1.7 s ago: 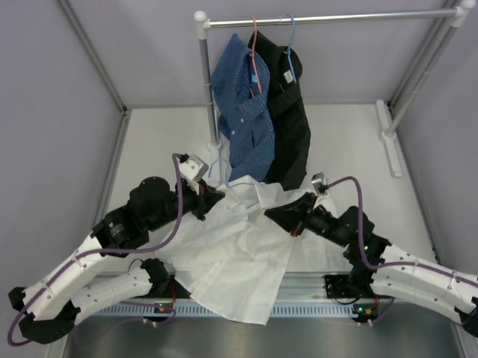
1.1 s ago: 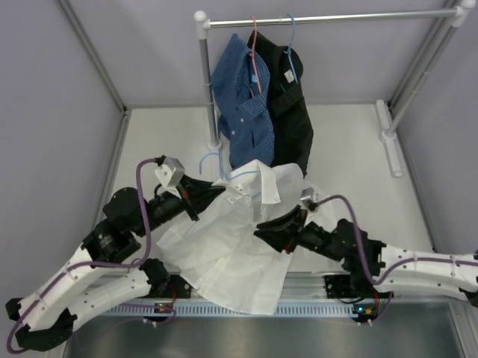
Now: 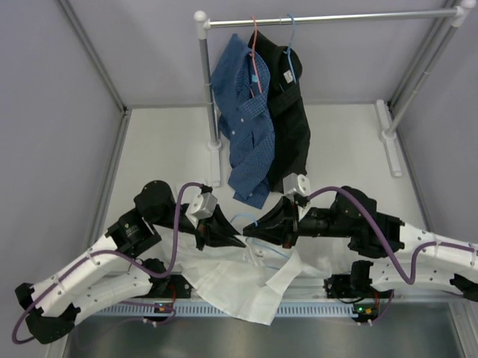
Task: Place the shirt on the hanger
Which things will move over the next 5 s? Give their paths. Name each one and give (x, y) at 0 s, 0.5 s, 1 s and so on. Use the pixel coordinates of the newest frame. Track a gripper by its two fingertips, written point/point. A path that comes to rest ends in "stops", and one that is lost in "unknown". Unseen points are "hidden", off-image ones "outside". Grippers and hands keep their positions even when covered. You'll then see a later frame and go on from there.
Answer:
white shirt: (246, 268) (256, 249) (268, 245) (273, 240) (274, 237) (278, 233) (287, 251) (284, 255) (279, 255) (272, 261) (270, 263)
light blue hanger: (261, 246) (302, 228) (322, 223) (329, 210) (330, 203) (328, 196) (310, 212) (304, 216) (293, 214) (289, 223) (289, 226)
robot's left gripper: (247, 243)/(246, 243) (197, 182)/(215, 208) (226, 196)/(227, 197) (213, 189)/(213, 189) (208, 190)/(210, 190) (208, 159)/(232, 176) (257, 161)/(263, 199) (270, 200)/(266, 219) (259, 211)/(259, 212) (252, 221)/(251, 221) (251, 226)/(251, 226)
robot's right gripper: (244, 231)/(244, 230) (286, 204)/(286, 203) (314, 195)/(314, 195) (333, 188)/(333, 187) (336, 180)/(336, 180) (333, 172)/(333, 172) (306, 199)/(306, 198) (301, 208)/(301, 207) (304, 217)/(313, 178) (329, 239)/(330, 213) (311, 250)/(310, 242)

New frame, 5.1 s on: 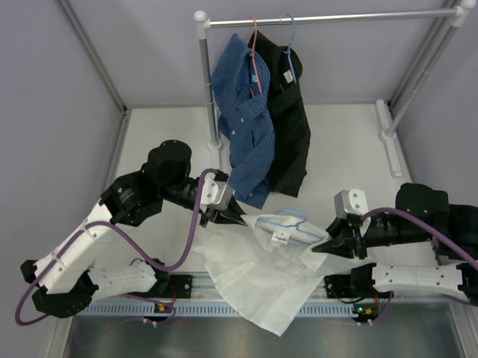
white shirt: (270, 263) (282, 260) (316, 230) (358, 196) (379, 180) (353, 202) (346, 202) (355, 169) (362, 131) (358, 131) (358, 131)
light blue hanger: (289, 226) (302, 210) (368, 176) (434, 135) (448, 117) (390, 124) (369, 122) (381, 86) (377, 47) (363, 49) (359, 54)
robot's left gripper: (251, 224)/(251, 224) (262, 208)/(262, 210) (222, 145)/(241, 178) (169, 154)/(200, 171) (165, 162)/(196, 176) (168, 164)/(199, 179) (175, 164)/(204, 179) (170, 165)/(199, 178) (162, 165)/(192, 177) stops
robot's right gripper: (311, 248)/(311, 244) (322, 227)/(323, 226) (373, 199)/(373, 198) (467, 159)/(468, 158) (457, 145)/(458, 144) (376, 164)/(377, 164) (370, 143)/(371, 143) (387, 91)/(388, 91) (374, 68)/(375, 67) (360, 75)/(361, 75) (348, 81)/(378, 73)

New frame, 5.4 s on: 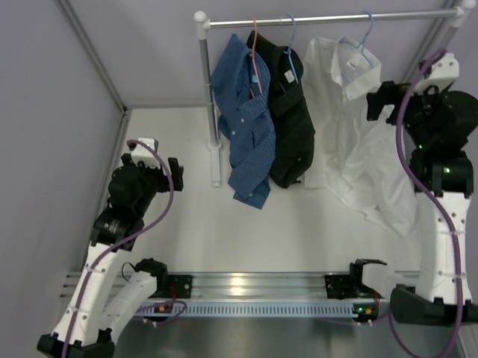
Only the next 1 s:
white shirt: (358, 133) (354, 125) (354, 121)
robot's left gripper: (153, 165)/(182, 167) (132, 184)/(161, 177) (134, 188)/(163, 181)
robot's right gripper: (369, 94)/(406, 90) (356, 184)/(390, 183) (362, 189)/(397, 189)

